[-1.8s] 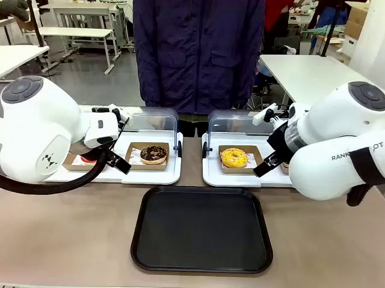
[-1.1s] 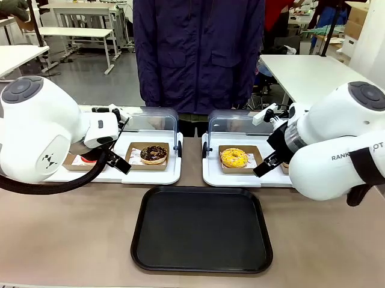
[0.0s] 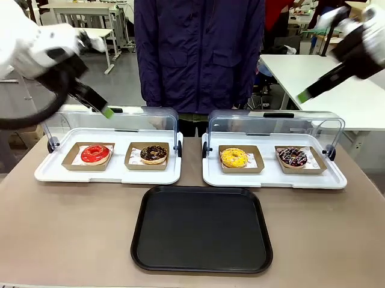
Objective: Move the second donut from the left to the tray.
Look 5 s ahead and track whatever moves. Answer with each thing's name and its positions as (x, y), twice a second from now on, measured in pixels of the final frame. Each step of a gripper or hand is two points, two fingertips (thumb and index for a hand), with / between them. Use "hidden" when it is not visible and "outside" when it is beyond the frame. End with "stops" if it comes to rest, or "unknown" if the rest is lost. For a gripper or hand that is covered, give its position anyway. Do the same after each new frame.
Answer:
robot's left gripper: (108, 114)/(92, 104) (44, 99)/(44, 88) (22, 107)/(27, 94) stops
robot's right gripper: (322, 87)/(302, 98) outside outside outside outside stops

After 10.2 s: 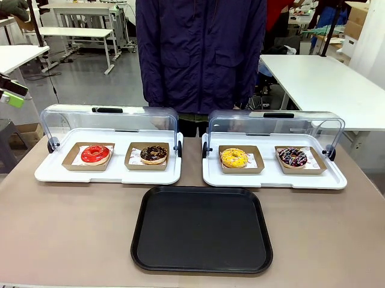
hand on the left: (165, 124)/(162, 130) (165, 124)/(162, 130) (165, 124)/(162, 130) (165, 121)/(161, 128) (166, 106)/(161, 119) (148, 88)/(149, 104) (152, 96)/(152, 113) stops
robot's left gripper: (21, 104)/(26, 92) (21, 104)/(26, 92) (21, 104)/(26, 92) (21, 104)/(26, 92) (21, 104)/(26, 92) (21, 104)/(26, 92) (21, 104)/(26, 92) (21, 104)/(26, 92) (21, 104)/(26, 92) (28, 99)/(34, 86) (80, 106)/(89, 91)

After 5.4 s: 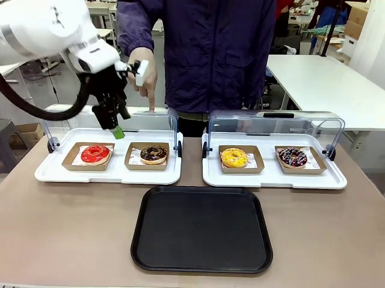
chocolate sprinkle donut in cardboard box: (148, 156) (148, 156) (148, 156) (148, 156) (148, 156) (148, 156) (148, 156) (148, 156) (148, 155) (149, 154) (145, 148)
hand on the left: (153, 93)/(152, 113) (153, 93)/(152, 112) (153, 92)/(152, 112) (153, 92)/(152, 112) (153, 92)/(152, 112) (153, 92)/(152, 112) (153, 92)/(152, 112) (159, 96)/(156, 114) (166, 102)/(162, 116) (172, 107)/(167, 118) (172, 117)/(167, 125)
robot's left gripper: (117, 133)/(126, 116) (124, 155)/(130, 135) (127, 167)/(132, 147) (126, 165)/(130, 145) (127, 168)/(131, 148) (129, 173)/(133, 153) (131, 171)/(134, 157) (134, 169)/(135, 163) (134, 168)/(134, 167) stops

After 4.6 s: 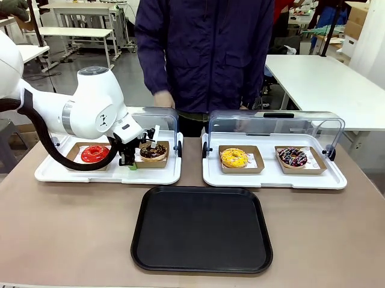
chocolate sprinkle donut in cardboard box: (149, 154) (144, 147) (141, 141) (142, 148) (149, 155) (158, 155) (184, 172) (202, 198) (203, 209) (202, 217) (203, 220)
hand on the left: (174, 109)/(168, 119) (171, 119)/(167, 126) (170, 123)/(166, 129) stops
robot's left gripper: (134, 167)/(134, 167) (132, 162)/(132, 162) (125, 153)/(125, 153) (125, 164)/(125, 163) (126, 175)/(126, 174) (137, 174)/(137, 173) (173, 195)/(173, 195) (184, 220)/(184, 219) (182, 230)/(182, 230) (182, 241)/(182, 240) (182, 254)/(184, 227)

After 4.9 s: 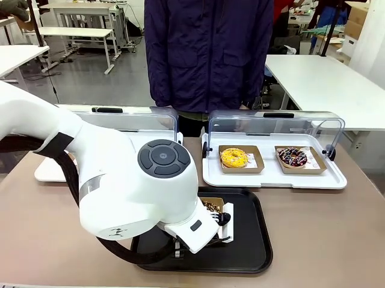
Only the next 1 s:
robot's left gripper: (181, 258)/(184, 223) (183, 250)/(183, 218) (178, 233)/(178, 196)

